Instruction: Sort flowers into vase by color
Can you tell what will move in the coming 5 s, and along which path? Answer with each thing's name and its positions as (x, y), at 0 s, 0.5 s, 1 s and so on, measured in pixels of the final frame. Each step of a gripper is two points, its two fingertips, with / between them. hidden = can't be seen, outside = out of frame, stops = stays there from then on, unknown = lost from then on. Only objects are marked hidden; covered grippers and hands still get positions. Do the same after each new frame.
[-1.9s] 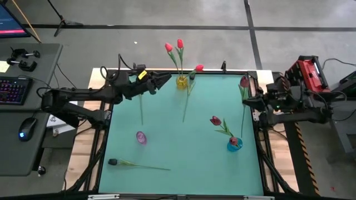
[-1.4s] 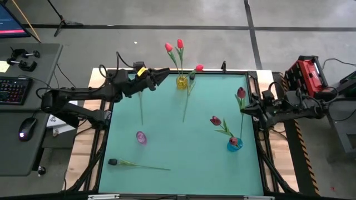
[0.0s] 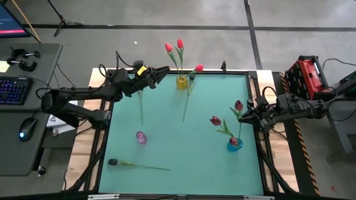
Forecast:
dark red tulip: (238, 115) (238, 121) (239, 127) stops
black tulip: (140, 94) (140, 94) (140, 94) (140, 94) (140, 94) (140, 94) (140, 94) (140, 95) (140, 95) (143, 71) (148, 89)
robot's left gripper: (169, 67)/(170, 69) (170, 68)/(170, 70) (170, 68)/(170, 70) (166, 60)/(165, 62) (164, 60)/(166, 61) (135, 75)/(141, 76) (135, 91)/(141, 91) (135, 93)/(141, 93) (140, 91)/(141, 91) (145, 72)/(145, 72) (154, 92)/(154, 92)
robot's right gripper: (238, 121)/(237, 120) (242, 130)/(237, 124) (254, 139)/(247, 137) (273, 120)/(257, 120) (226, 111)/(220, 103) (221, 52)/(230, 49) (222, 55)/(232, 53) (223, 59)/(234, 57) (224, 60)/(235, 57) (226, 65)/(237, 60) (220, 81)/(230, 77)

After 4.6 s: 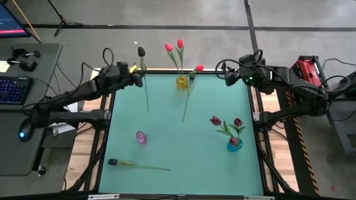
black tulip: (144, 70) (149, 93) (135, 104) (133, 103) (136, 108) (140, 116) (143, 117) (144, 115) (144, 114) (144, 114) (141, 112)
robot's left gripper: (146, 72)/(146, 72) (152, 97)/(152, 97) (137, 108)/(137, 108) (137, 109)/(137, 109) (140, 115)/(140, 115) (139, 116)/(140, 121) (130, 103)/(130, 114) (120, 80)/(123, 88) stops
robot's right gripper: (228, 67)/(239, 62) (216, 84)/(225, 80) (212, 86)/(220, 83) (213, 85)/(220, 82) (213, 86)/(220, 82) (212, 86)/(219, 83) (215, 83)/(221, 79) (196, 93)/(205, 92) (185, 104)/(194, 102) (185, 102)/(193, 103) (196, 108)/(196, 108)

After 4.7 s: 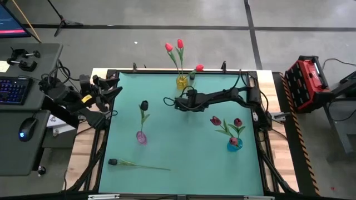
black tulip: (144, 113) (140, 111) (132, 110) stops
black tulip: (189, 93) (188, 101) (165, 104) (151, 72) (148, 71) (145, 81) (143, 88) (140, 94) (133, 98) (131, 109) (131, 115)
robot's left gripper: (120, 80)/(123, 88) (120, 79)/(123, 87) (120, 79)/(123, 87) (118, 74)/(121, 82) (144, 83)/(147, 93) (155, 86)/(155, 98) (155, 85)/(155, 96) (150, 89)/(150, 90) (143, 91)/(143, 91) (142, 122)/(142, 122) (142, 118)/(142, 118)
robot's right gripper: (190, 104)/(193, 104) (192, 110)/(192, 110) (181, 118)/(181, 118) (160, 92)/(160, 92) (160, 95)/(160, 95) (160, 102)/(160, 102) (159, 112)/(159, 112) (159, 112)/(159, 111) (172, 106)/(172, 94) (190, 94)/(194, 80) (188, 95)/(192, 81)

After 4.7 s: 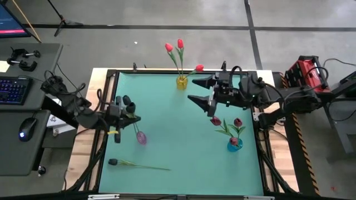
black tulip: (131, 114) (131, 115) (131, 115) (130, 118) (130, 122) (126, 120) (123, 118) stops
robot's left gripper: (141, 118)/(141, 118) (141, 116)/(141, 116) (140, 117)/(140, 117) (140, 121)/(140, 122) (138, 124)/(137, 133) (129, 106)/(127, 118) (133, 137)/(125, 151) (127, 150)/(121, 163) (122, 99)/(121, 111) (122, 98)/(122, 111) (123, 102)/(122, 114)
robot's right gripper: (189, 95)/(193, 81) (188, 95)/(192, 81) (188, 95)/(192, 81) (188, 94)/(193, 80) (188, 93)/(193, 81) (188, 93)/(192, 81) (188, 94)/(192, 81) (169, 127)/(169, 115) (147, 115)/(150, 103) (148, 129)/(152, 121) (150, 148)/(154, 140)

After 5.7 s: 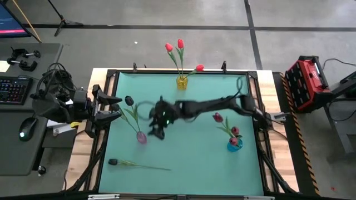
black tulip: (132, 111) (132, 111) (132, 111) (132, 111) (132, 111) (132, 111) (132, 111) (132, 111) (132, 111) (132, 111) (123, 119)
black tulip: (123, 117) (123, 117) (123, 117) (123, 117) (123, 117) (123, 117) (123, 117) (123, 117) (123, 117) (123, 117) (120, 124)
black tulip: (132, 164) (132, 164) (132, 164) (132, 164) (132, 164) (135, 163) (137, 161) (137, 161) (141, 163) (151, 161) (162, 151)
purple glass vase: (141, 138) (141, 138) (141, 138) (141, 138) (141, 138) (141, 138) (141, 138) (141, 138) (141, 138) (141, 138) (146, 132)
robot's left gripper: (122, 100)/(121, 114) (126, 117)/(122, 131) (117, 163)/(117, 164) (123, 167)/(123, 167) (140, 168)/(140, 168) (158, 161)/(158, 161) (167, 151)/(167, 151) (126, 158)/(126, 158) (125, 160)/(125, 160) (140, 165)/(140, 165) (152, 155)/(152, 155)
robot's right gripper: (148, 135)/(149, 127) (166, 111)/(166, 111) (198, 114)/(198, 114) (205, 107)/(205, 107) stops

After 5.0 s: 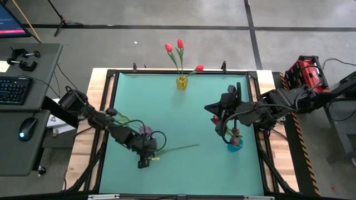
black tulip: (162, 151) (162, 151) (162, 151) (162, 151) (162, 151) (162, 151) (162, 151) (162, 151) (160, 148) (153, 136) (139, 119)
robot's left gripper: (152, 155)/(152, 155) (159, 161)/(159, 161) (170, 167)/(170, 167) (154, 131)/(154, 131) (136, 123)/(136, 123) (137, 133)/(137, 133) (137, 131)/(137, 131) (137, 131)/(137, 131) (137, 131)/(137, 131) (133, 127)/(133, 127) (115, 115)/(115, 115)
robot's right gripper: (205, 108)/(205, 108) (205, 108)/(205, 108) (205, 109)/(205, 109) (198, 104)/(198, 103) (172, 96)/(175, 91) (163, 135)/(163, 129) (164, 150)/(163, 142) (164, 154)/(163, 146) (164, 154)/(164, 148) (161, 144)/(161, 143) (137, 120)/(137, 120)

